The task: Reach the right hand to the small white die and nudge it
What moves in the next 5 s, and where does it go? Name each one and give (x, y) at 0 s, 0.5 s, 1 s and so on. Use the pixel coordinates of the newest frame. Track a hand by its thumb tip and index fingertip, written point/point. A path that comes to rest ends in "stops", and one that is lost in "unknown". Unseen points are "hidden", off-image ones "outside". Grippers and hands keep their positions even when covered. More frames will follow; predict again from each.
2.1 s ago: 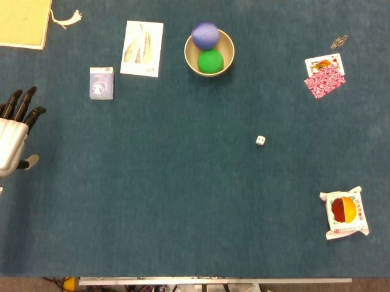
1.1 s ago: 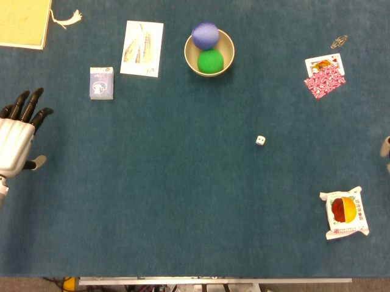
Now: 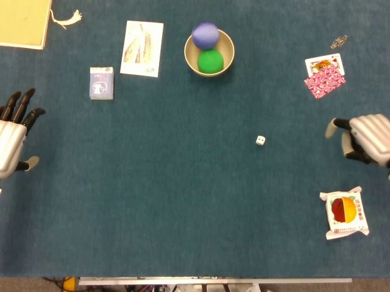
left robot hand: (38, 159)/(44, 111) (34, 161)/(40, 114) (32, 161)/(38, 114) (31, 162)/(36, 115) (32, 163)/(37, 116) (34, 164)/(39, 117) (31, 164)/(36, 118) (29, 166)/(33, 119) stops
right robot hand: (346, 134)/(328, 136) (317, 128)/(299, 130) (305, 128)/(286, 132) (299, 128)/(279, 135) (293, 130)/(277, 140) (288, 128)/(275, 134) (279, 132)/(268, 137) (280, 130)/(269, 135) (274, 125)/(263, 129) (271, 127)/(260, 131) (274, 130)/(262, 135)

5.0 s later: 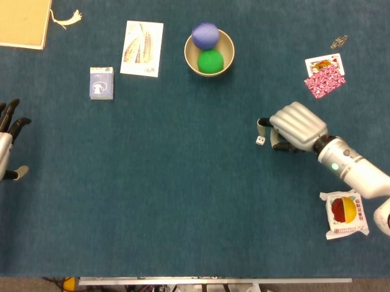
small white die: (260, 141) (260, 141) (259, 141) (258, 142) (258, 143) (254, 147) (252, 150) (251, 150) (248, 151) (243, 155) (243, 156)
left robot hand: (27, 168)/(30, 121) (27, 169)/(30, 122) (25, 169)/(28, 122) (24, 169)/(27, 122) (24, 169)/(26, 122) (23, 169)/(24, 122) (23, 169)/(25, 122) (22, 169)/(23, 122) (19, 169)/(21, 122) (19, 169)/(19, 122) (23, 167)/(24, 120)
right robot hand: (274, 130)/(262, 135) (279, 130)/(267, 136) (276, 132)/(263, 137) (274, 133)/(262, 138) (275, 133)/(263, 139) (270, 137)/(256, 143) (269, 140)/(255, 146) (270, 141)/(256, 148) (267, 142)/(253, 149) (260, 145)/(246, 151) (269, 141)/(255, 146)

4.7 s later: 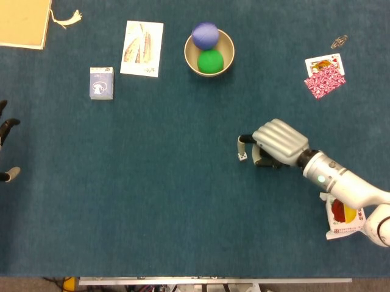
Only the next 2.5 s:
left robot hand: (19, 169)/(19, 122) (25, 166)/(27, 119) (42, 162)/(46, 116) (64, 158)/(72, 113) (69, 153)/(76, 108) (63, 146)/(69, 101)
right robot hand: (257, 147)/(241, 153) (278, 137)/(264, 141) (306, 135)/(297, 134) (327, 141)/(324, 133) outside outside

